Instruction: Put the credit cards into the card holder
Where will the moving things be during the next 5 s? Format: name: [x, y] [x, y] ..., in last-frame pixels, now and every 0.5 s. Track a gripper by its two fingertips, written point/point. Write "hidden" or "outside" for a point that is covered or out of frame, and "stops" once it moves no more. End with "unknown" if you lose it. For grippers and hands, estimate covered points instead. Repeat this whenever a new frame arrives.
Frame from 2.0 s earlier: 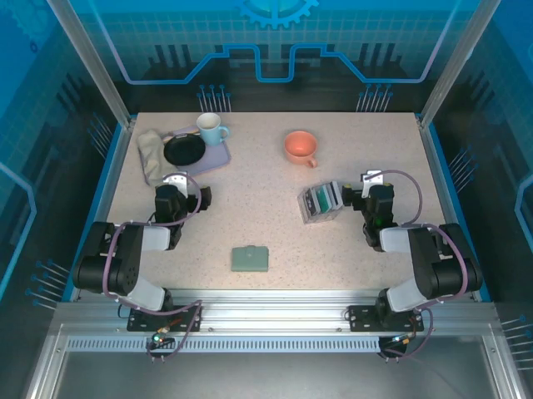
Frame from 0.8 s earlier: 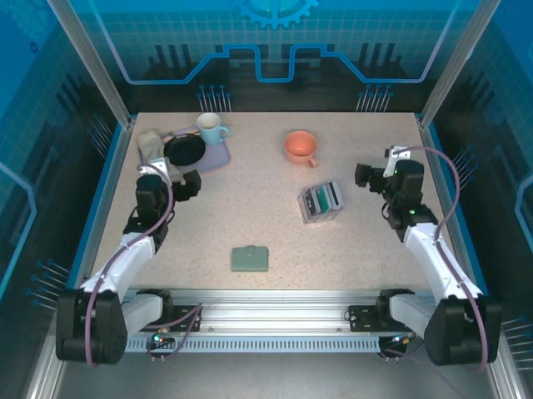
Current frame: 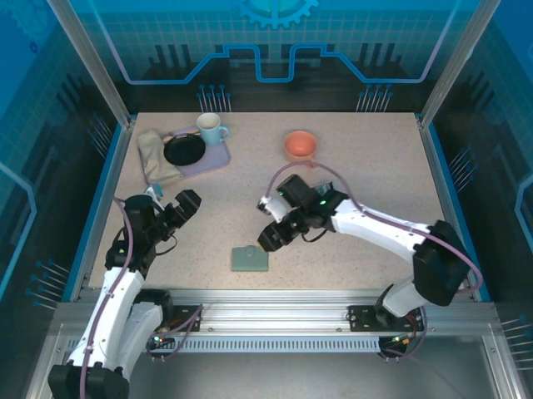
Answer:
green card holder wallet: [250, 259] [250, 259] [264, 257] [278, 255] [283, 254] [282, 254] [282, 251] [284, 246] [284, 245] [281, 246] [278, 247]
robot's left gripper: [180, 214]/[197, 196] [179, 219]/[196, 202] [197, 223]/[213, 208] [241, 247]/[262, 238] [261, 259]/[277, 252] [268, 258]/[282, 251] [274, 249]/[284, 243] [277, 244]/[279, 243] [276, 243]/[277, 242] [274, 244]/[275, 243] [270, 245]/[271, 244]
robot's right gripper: [261, 246]/[269, 239] [240, 266]/[248, 260] [262, 253]/[271, 252] [285, 232]/[294, 232] [298, 255]/[304, 255] [293, 261]/[299, 261] [293, 260]/[298, 261] [296, 255]/[304, 256] [283, 246]/[295, 245] [285, 244]/[293, 243] [302, 239]/[313, 238]

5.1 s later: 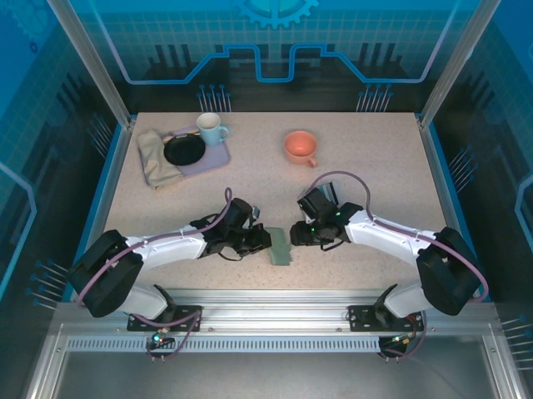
robot's left gripper: [270, 245]/[271, 244] [270, 246]/[272, 245] [255, 250]/[272, 244] [256, 245]/[276, 239] [259, 246]/[280, 239] [264, 243]/[270, 241] [261, 243]/[262, 243] [265, 242]/[265, 242] [265, 242]/[267, 241] [216, 248]/[232, 238] [209, 245]/[225, 236]
robot's right gripper: [296, 239]/[309, 238] [287, 243]/[295, 242] [292, 238]/[293, 238] [286, 236]/[288, 236] [285, 236]/[287, 236] [293, 238]/[295, 238] [306, 248]/[311, 249] [293, 223]/[301, 224] [276, 246]/[287, 245] [271, 255]/[290, 248] [271, 253]/[293, 245]

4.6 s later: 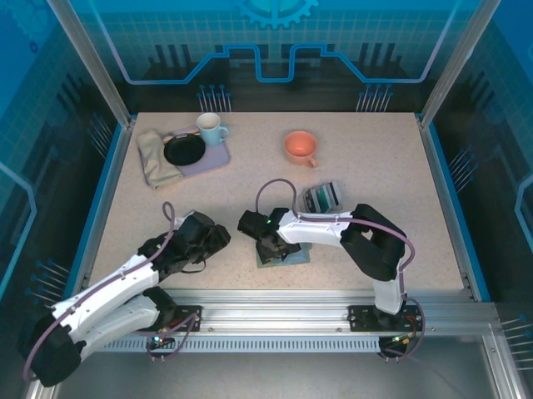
green card holder wallet: [282, 249] [286, 248] [289, 247] [290, 245] [290, 242] stops
robot's left gripper: [209, 247]/[224, 236] [216, 241]/[232, 232] [247, 237]/[265, 230] [267, 242]/[275, 240] [270, 239]/[270, 238] [269, 232]/[269, 231] stops
robot's right gripper: [271, 256]/[291, 249] [270, 247]/[292, 239] [286, 232]/[298, 230] [294, 229]/[303, 229] [318, 195]/[329, 194] [310, 199]/[320, 196] stops

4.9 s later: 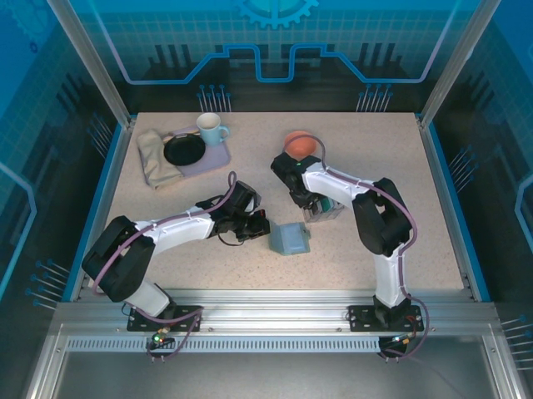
green card holder wallet: [289, 238] [289, 238] [288, 239] [288, 239] [288, 239] [286, 239] [285, 239] stops
black credit card: [312, 204] [314, 204] [315, 204] [315, 204] [310, 204] [301, 205] [284, 228] [277, 240] [278, 242] [285, 232] [284, 226]
robot's left gripper: [268, 232]/[269, 232] [268, 232]/[268, 232] [268, 232]/[268, 232] [268, 232]/[268, 232] [265, 234]/[269, 233] [262, 237]/[268, 235] [258, 238]/[264, 237] [251, 237]/[262, 235] [265, 237]/[273, 232] [274, 237]/[281, 229] [278, 231]/[283, 223]
robot's right gripper: [312, 201]/[321, 195] [314, 200]/[320, 196] [315, 199]/[320, 196] [317, 198]/[317, 198] [316, 193]/[317, 193] [307, 202]/[307, 202] [289, 224]/[290, 224] [283, 237]/[283, 237] [284, 238]/[284, 238] [290, 229]/[291, 229] [290, 222]/[290, 222]

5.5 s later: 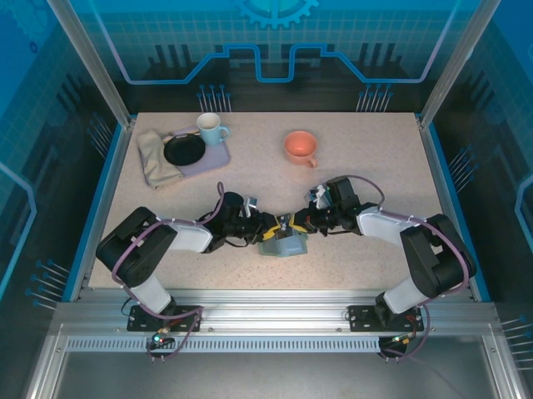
black credit card: [284, 226] [283, 225] [278, 230] [275, 235] [274, 239] [274, 242] [272, 242] [274, 241] [278, 241] [282, 241] [285, 240]
robot's left gripper: [277, 230]/[280, 225] [277, 227]/[278, 225] [274, 229]/[275, 229] [268, 236]/[269, 236] [269, 241]/[269, 241] [272, 242]/[273, 242] [267, 241]/[268, 240] [269, 241]/[270, 240] [275, 241]/[278, 240] [277, 242]/[282, 239] [278, 242]/[284, 239]
robot's right gripper: [291, 224]/[291, 224] [292, 226]/[292, 226] [296, 223]/[306, 228] [292, 232]/[309, 232] [297, 237]/[308, 236] [304, 240]/[308, 240] stops

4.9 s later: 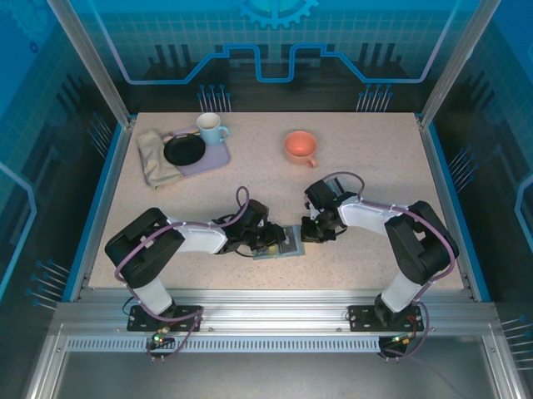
robot's left gripper: [278, 242]/[284, 239] [281, 240]/[288, 237] [273, 239]/[286, 234] [261, 234]/[277, 229] [249, 232]/[269, 226] [244, 234]/[265, 228] [244, 238]/[266, 233] stops
robot's right gripper: [304, 240]/[306, 241] [304, 240]/[306, 241] [300, 237]/[311, 238] [319, 201]/[335, 200] [323, 196]/[334, 194] [337, 185]/[351, 183] [336, 187]/[351, 184] [339, 191]/[350, 188] [331, 196]/[341, 194] [331, 195]/[344, 191] [329, 199]/[342, 195]

